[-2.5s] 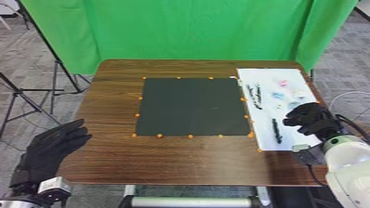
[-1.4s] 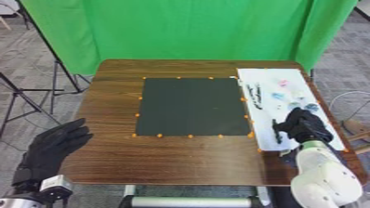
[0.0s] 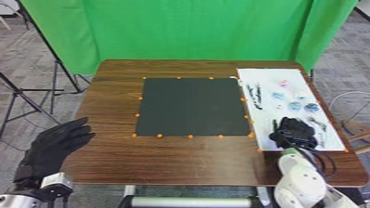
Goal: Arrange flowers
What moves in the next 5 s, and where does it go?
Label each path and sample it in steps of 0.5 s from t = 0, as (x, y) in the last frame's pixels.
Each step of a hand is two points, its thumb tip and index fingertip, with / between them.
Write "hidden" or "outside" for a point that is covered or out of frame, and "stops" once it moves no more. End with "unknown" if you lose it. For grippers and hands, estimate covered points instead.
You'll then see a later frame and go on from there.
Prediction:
dark green single leafy sprig: (277, 131) (277, 131) (281, 131) (281, 125) (281, 119) (274, 111) (238, 97) (192, 94) (172, 105) (170, 110) (167, 114)
left black-gloved robot hand: (68, 128)/(87, 118) (66, 127)/(86, 117) (66, 127)/(86, 117) (66, 127)/(86, 117) (66, 127)/(86, 117) (65, 127)/(84, 117) (59, 126)/(79, 116) (56, 124)/(77, 114) (60, 120)/(81, 110) (65, 113)/(86, 104) (69, 111)/(89, 101)
right black-gloved robot hand: (270, 136)/(282, 122) (270, 135)/(280, 121) (275, 132)/(282, 124) (276, 126)/(282, 118) (276, 120)/(282, 112) (270, 112)/(276, 105) (234, 102)/(240, 91) (187, 102)/(193, 88) (168, 113)/(173, 100) (166, 117)/(170, 104) (162, 120)/(167, 107)

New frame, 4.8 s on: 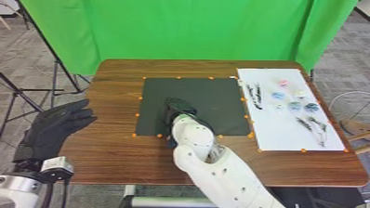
dark green single leafy sprig: (168, 113) (166, 115) (164, 117) (162, 118) hidden hidden hidden (162, 120) stops
left black-gloved robot hand: (68, 110)/(88, 100) (69, 112)/(89, 102) (70, 115)/(90, 105) (70, 117)/(90, 107) (70, 118)/(89, 109) (70, 121)/(88, 111) (70, 125)/(88, 116) (69, 130)/(88, 120) stops
right black-gloved robot hand: (165, 120)/(168, 107) (159, 120)/(165, 106) (152, 121)/(162, 106) (146, 122)/(158, 106) (138, 125)/(149, 108) (154, 124)/(166, 108) (207, 120)/(220, 106) (259, 115)/(274, 105) (283, 121)/(299, 111) (301, 129)/(318, 118) (312, 136)/(328, 125)

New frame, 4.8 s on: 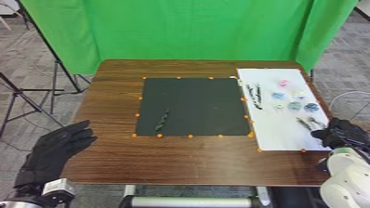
light green branching sprig: (313, 129) (313, 129) (312, 128) (306, 115) (300, 102) (269, 104) (233, 109) (196, 115) (184, 118) (180, 120) (180, 120)
left black-gloved robot hand: (70, 131)/(89, 121) (71, 131)/(90, 121) (71, 131)/(91, 121) (70, 132)/(89, 122) (70, 132)/(88, 122) (71, 130)/(89, 120) (72, 127)/(91, 117) (74, 124)/(93, 114) (74, 124)/(93, 114) (75, 125)/(94, 115) (76, 127)/(94, 117)
right black-gloved robot hand: (312, 133)/(330, 123) (312, 139)/(326, 128) (310, 136)/(322, 128) (303, 124)/(313, 116) (295, 112)/(305, 104) (265, 114)/(273, 105) (230, 118)/(235, 109) (194, 123)/(198, 114) (184, 125)/(187, 115) (181, 125)/(184, 115) (181, 125)/(183, 113)

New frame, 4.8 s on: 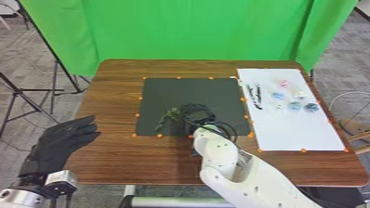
left black-gloved robot hand: (76, 125)/(94, 116) (76, 128)/(94, 118) (76, 131)/(94, 121) (77, 133)/(94, 123) (80, 134)/(98, 124) (83, 131)/(102, 122) stops
right black-gloved robot hand: (180, 125)/(183, 114) (181, 125)/(184, 112) (187, 116)/(194, 103) (193, 108)/(204, 95) (216, 97)/(229, 84) (246, 94)/(258, 82) (251, 101)/(262, 89) (250, 103)/(259, 92) (253, 103)/(259, 92) (257, 104)/(263, 93) (257, 104)/(263, 94)

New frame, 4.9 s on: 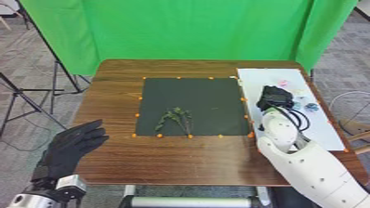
dark green forked sprig: hidden hidden hidden hidden hidden hidden hidden hidden hidden (264, 94) (258, 81)
right black-gloved robot hand: (257, 105)/(264, 94) (254, 102)/(262, 92) (251, 99)/(260, 90) (249, 97)/(258, 88) (250, 98)/(259, 89) (250, 99)/(258, 90) (249, 100)/(257, 90) (254, 102)/(259, 91) (256, 102)/(261, 91) (258, 101)/(263, 90) (252, 92)/(259, 79)

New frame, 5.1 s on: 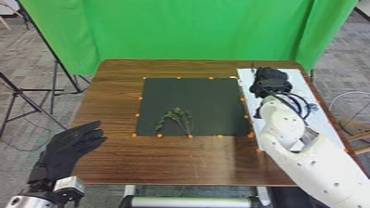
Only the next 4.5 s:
dark green forked sprig: (257, 78) (229, 105) (219, 115) (215, 118) stops
right black-gloved robot hand: (250, 90)/(257, 77) (227, 112)/(232, 99) (219, 122)/(223, 109) (214, 125)/(217, 112) (210, 126)/(216, 112) (213, 121)/(223, 105) (235, 108)/(246, 92) (261, 103)/(269, 88) (270, 106)/(279, 92) (275, 108)/(283, 95)

